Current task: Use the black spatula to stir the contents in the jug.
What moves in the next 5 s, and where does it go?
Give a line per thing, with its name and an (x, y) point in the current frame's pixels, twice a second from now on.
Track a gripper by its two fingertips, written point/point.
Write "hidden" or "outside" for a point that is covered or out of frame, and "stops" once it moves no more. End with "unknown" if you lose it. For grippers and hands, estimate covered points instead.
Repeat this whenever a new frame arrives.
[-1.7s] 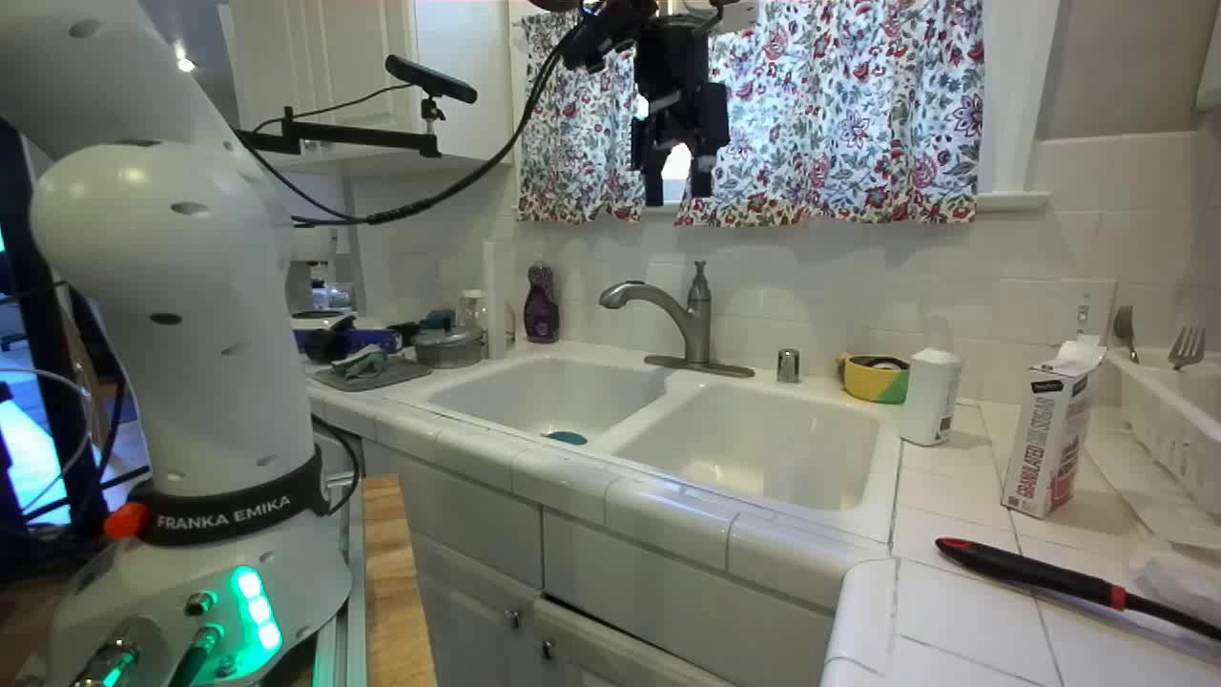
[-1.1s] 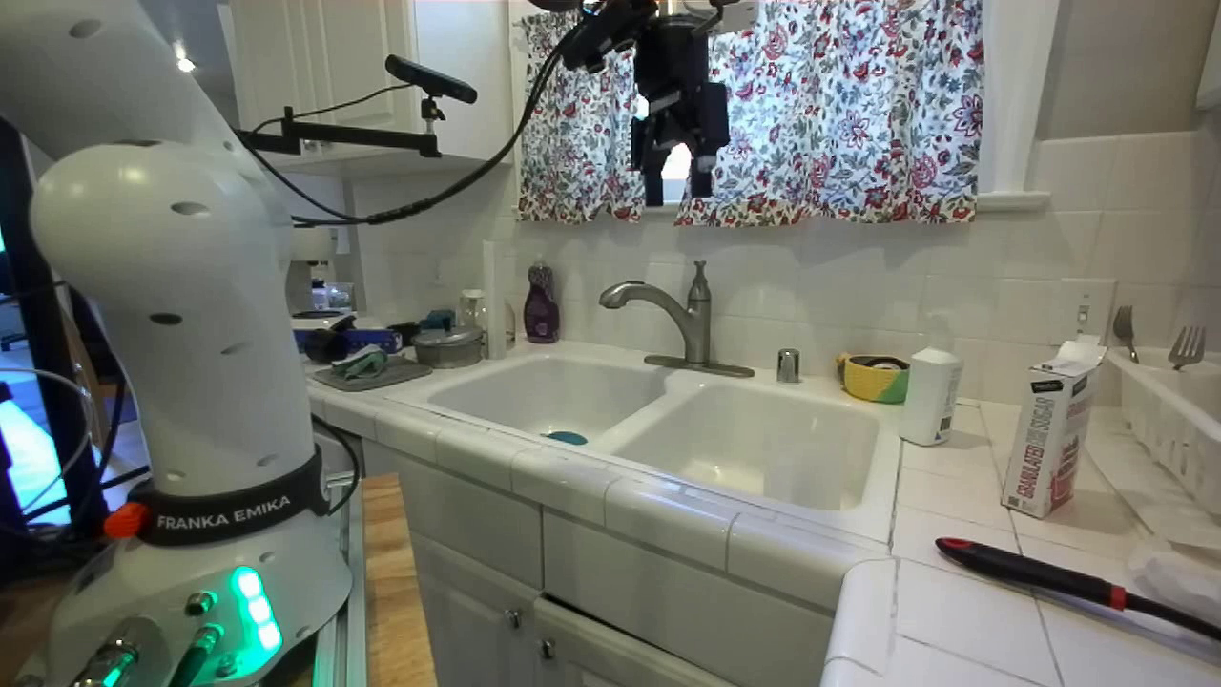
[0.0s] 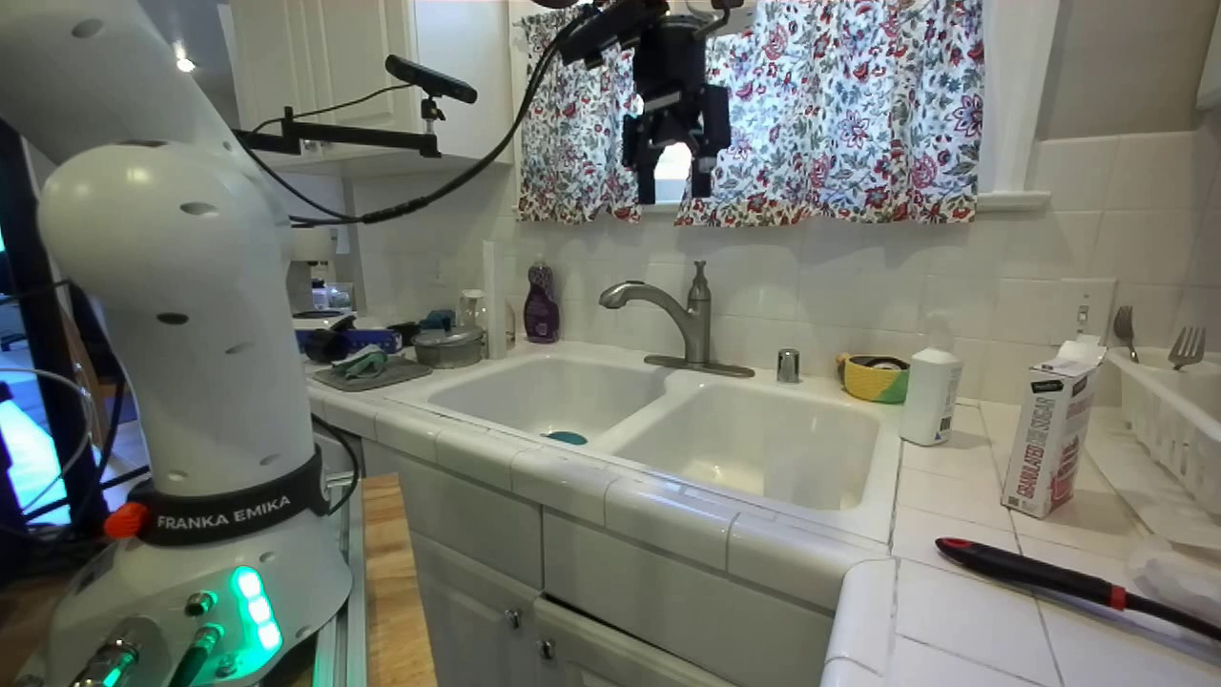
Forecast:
gripper: (701, 198)/(652, 205) (757, 182)/(684, 189) (855, 206)/(773, 212) (912, 271)/(846, 268) (945, 346)/(906, 333) (950, 374)/(922, 357) (938, 421)/(932, 402) (920, 480)/(931, 456) (960, 509)/(968, 478) (986, 547)/(1000, 510) (1009, 565)/(1023, 529)

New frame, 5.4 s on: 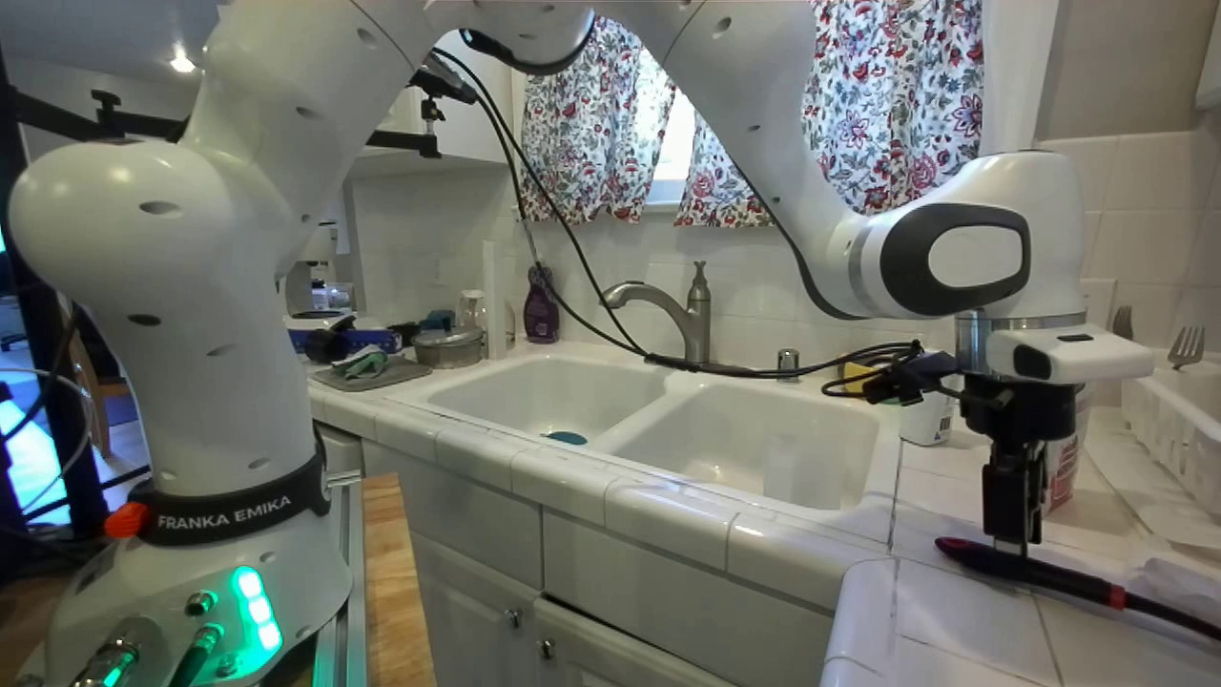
black spatula with red trim: (1137, 601) (1137, 601) (1159, 581) (1146, 531) (1103, 469) (938, 423) (764, 361) (724, 343) (706, 331) stops
gripper: (1010, 574)/(1024, 540) (1000, 585)/(1009, 560) (1006, 570)/(1010, 555) (1073, 514)/(1078, 500) (939, 424)/(942, 420) (764, 303)/(766, 309) (651, 247)/(646, 252) (625, 254)/(611, 252) (650, 275)/(629, 268) (664, 282)/(642, 276) (665, 283)/(645, 277)

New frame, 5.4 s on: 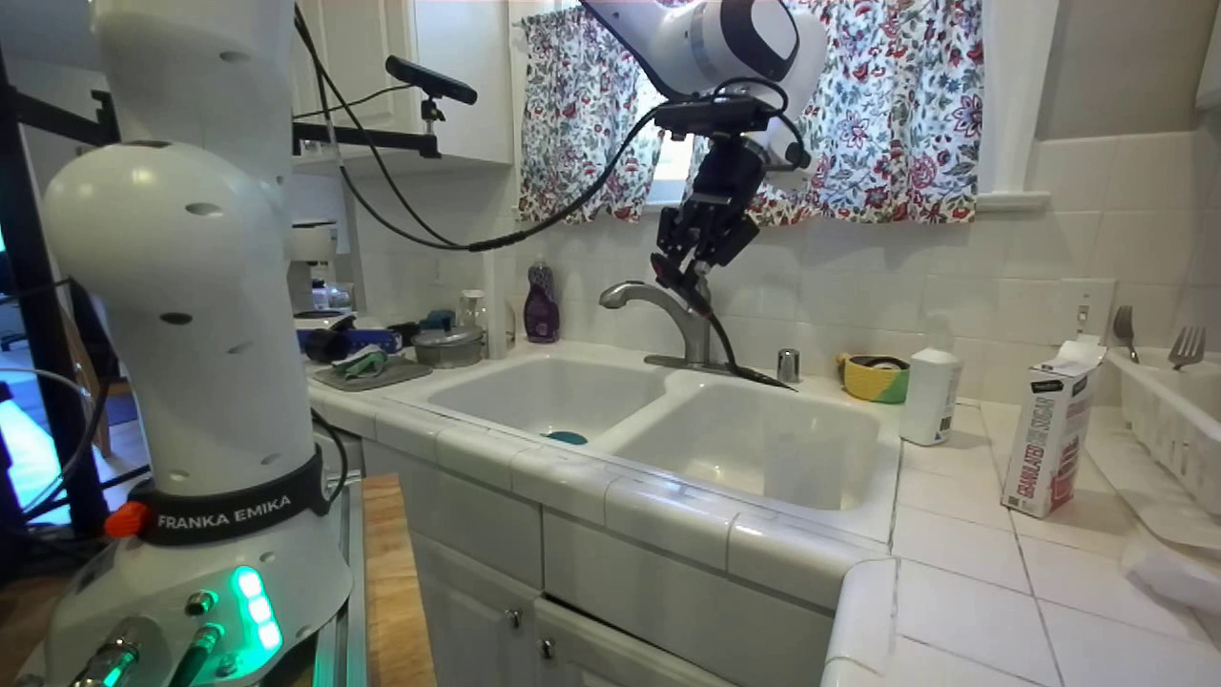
black spatula with red trim: (717, 326) (740, 338) (739, 345) (742, 353) (748, 358) (751, 363) (757, 376) (763, 388) (769, 400) (775, 417) (782, 445)
gripper: (685, 291)/(665, 286) (713, 304)/(695, 300) (702, 295)/(685, 292) (706, 303)/(691, 299) (717, 311)/(703, 307) (722, 319)/(708, 314) (721, 327)/(709, 322) (727, 336)/(717, 330) (731, 347)/(722, 341) (738, 360)/(729, 353) (770, 362)/(752, 347)

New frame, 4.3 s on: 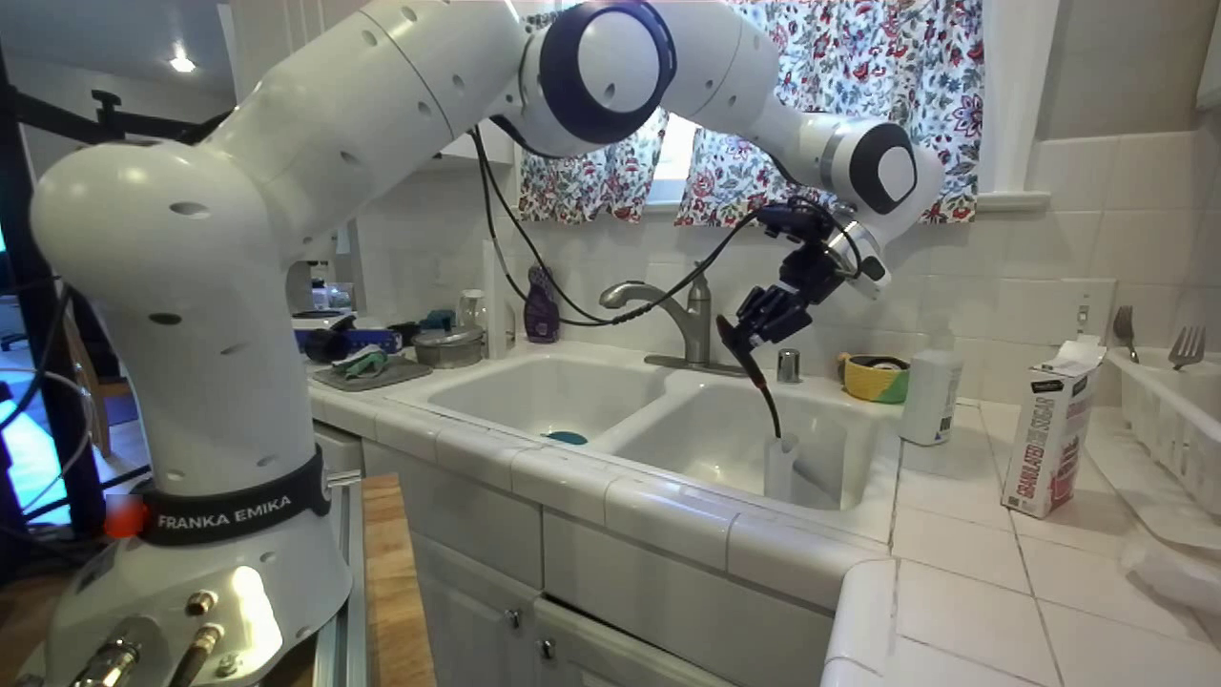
black spatula with red trim: (773, 408) (780, 436) stops
gripper: (736, 355)/(727, 349) (755, 365)/(740, 354) (814, 336)/(784, 319) (871, 301)/(827, 290) (860, 299)/(801, 290) (844, 301)/(785, 291) (809, 313)/(752, 302) (773, 342)/(720, 328) (756, 351)/(707, 339) (758, 350)/(710, 339) (771, 358)/(728, 348)

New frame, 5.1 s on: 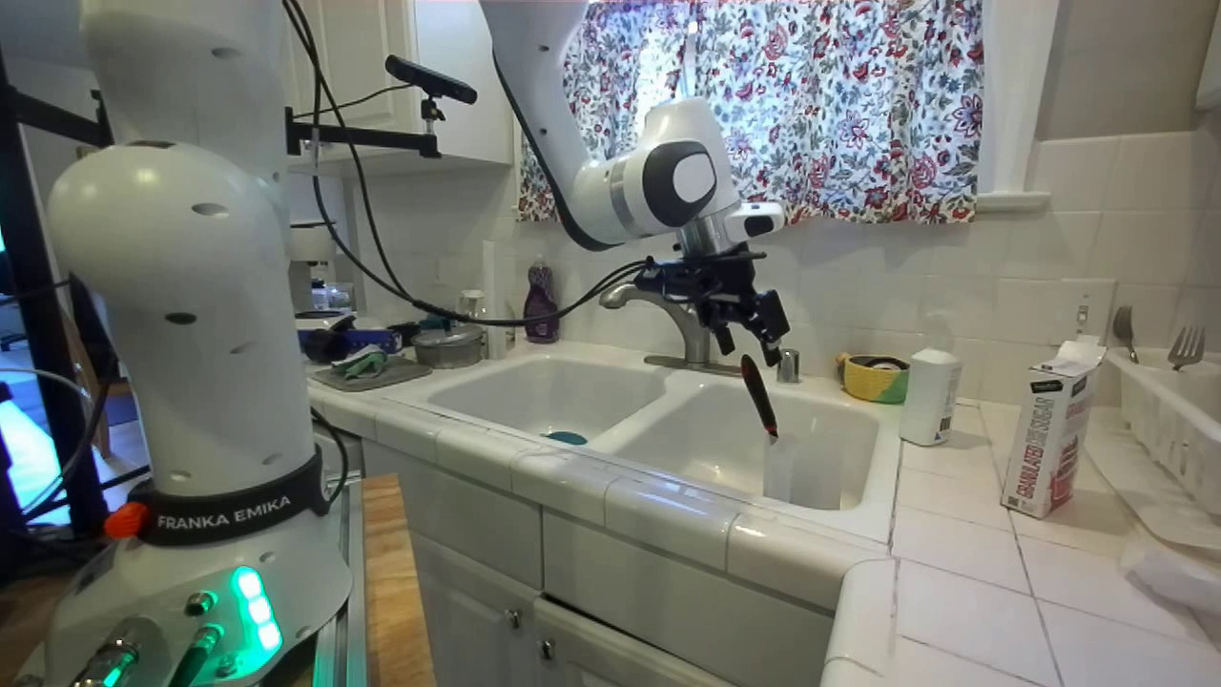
black spatula with red trim: (782, 445) (782, 445) (782, 445) (783, 446) (784, 446) (798, 437) (803, 432) (800, 433) (799, 435) (796, 434) (782, 426)
gripper: (771, 362)/(729, 352) (759, 369)/(720, 357) (766, 374)/(738, 366) (763, 382)/(746, 377) (763, 380)/(749, 376) (797, 362)/(782, 358) (806, 358)/(791, 353) (788, 364)/(772, 359) (820, 355)/(804, 351) (796, 362)/(780, 356) (784, 359)/(768, 353)

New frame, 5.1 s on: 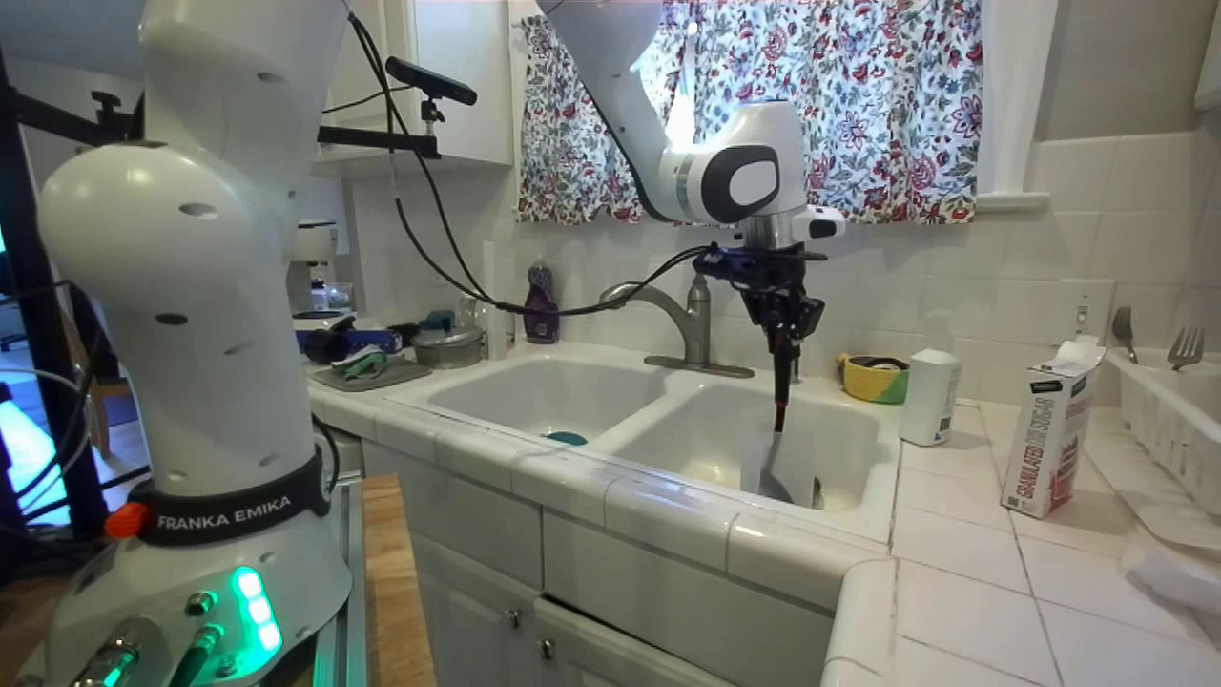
black spatula with red trim: (778, 424) (770, 426) (763, 428) (781, 422) (788, 424) (776, 419) (778, 412) (766, 408) (751, 406) (774, 403) (753, 404)
translucent plastic jug: (778, 471) (774, 471) (770, 470) (781, 471) (788, 471) (780, 471) (780, 471) (768, 470) (752, 468) (772, 473) (749, 470)
gripper: (791, 356)/(775, 350) (803, 349)/(787, 343) (770, 366)/(754, 359) (794, 356)/(776, 350) (801, 352)/(784, 347) (774, 362)/(757, 356) (813, 342)/(794, 337) (780, 341)/(764, 334) (773, 342)/(756, 334) (801, 331)/(782, 326) (778, 331)/(760, 325)

